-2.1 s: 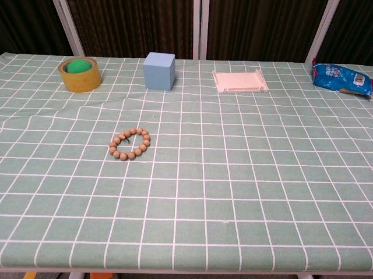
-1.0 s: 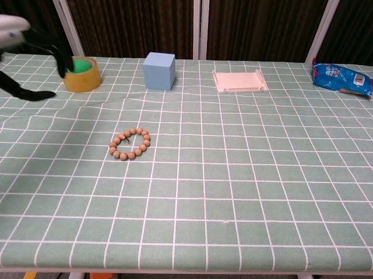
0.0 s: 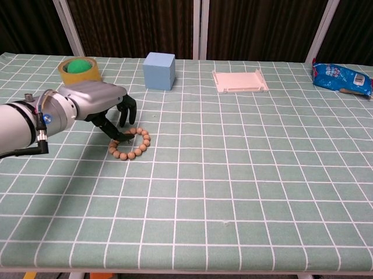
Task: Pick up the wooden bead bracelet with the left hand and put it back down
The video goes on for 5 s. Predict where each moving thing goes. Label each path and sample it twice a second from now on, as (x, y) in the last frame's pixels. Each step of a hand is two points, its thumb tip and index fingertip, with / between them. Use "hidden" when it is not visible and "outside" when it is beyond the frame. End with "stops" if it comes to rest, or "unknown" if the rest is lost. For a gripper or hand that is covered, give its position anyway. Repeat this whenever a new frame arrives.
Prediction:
wooden bead bracelet: (130, 144) (129, 144) (124, 142) (117, 132) (117, 108) (118, 79) (115, 68) (107, 74) (102, 84) (102, 79) (104, 83)
five-fingered robot hand: (134, 136)/(121, 126) (131, 139)/(114, 131) (128, 138)/(111, 130) (122, 120)/(113, 116) (119, 87)/(116, 88) (109, 49)/(118, 65) (98, 27)/(111, 54) (96, 27)/(86, 56) (96, 35)/(83, 67) (93, 35)/(88, 72) (97, 47)/(95, 79)

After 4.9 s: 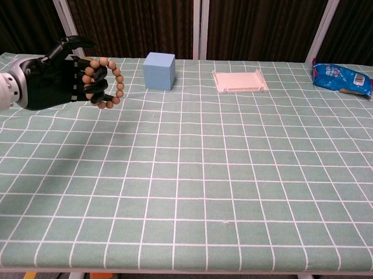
wooden bead bracelet: (103, 83) (105, 84) (111, 82) (112, 84) (108, 86) (106, 87) (104, 86) (102, 86) (105, 81) (108, 77) (111, 76)
five-fingered robot hand: (96, 45)/(95, 78) (100, 56)/(97, 80) (97, 51)/(117, 78) (107, 48)/(119, 80) (108, 56)/(110, 80) (104, 56)/(107, 81) (101, 61)/(105, 81) (98, 64)/(102, 80) (97, 61)/(106, 76) (99, 62)/(114, 72) (102, 65)/(122, 69)

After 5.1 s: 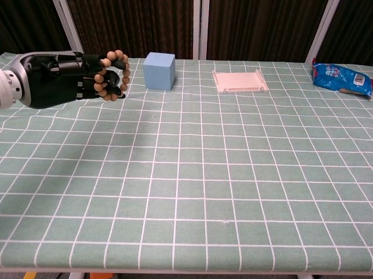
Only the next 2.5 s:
wooden bead bracelet: (112, 76) (114, 67) (107, 73) (105, 86) (110, 122) (109, 136)
five-fingered robot hand: (103, 66)/(124, 68) (98, 55)/(128, 57) (90, 38)/(113, 66) (86, 48)/(109, 80) (94, 86)/(99, 106) outside

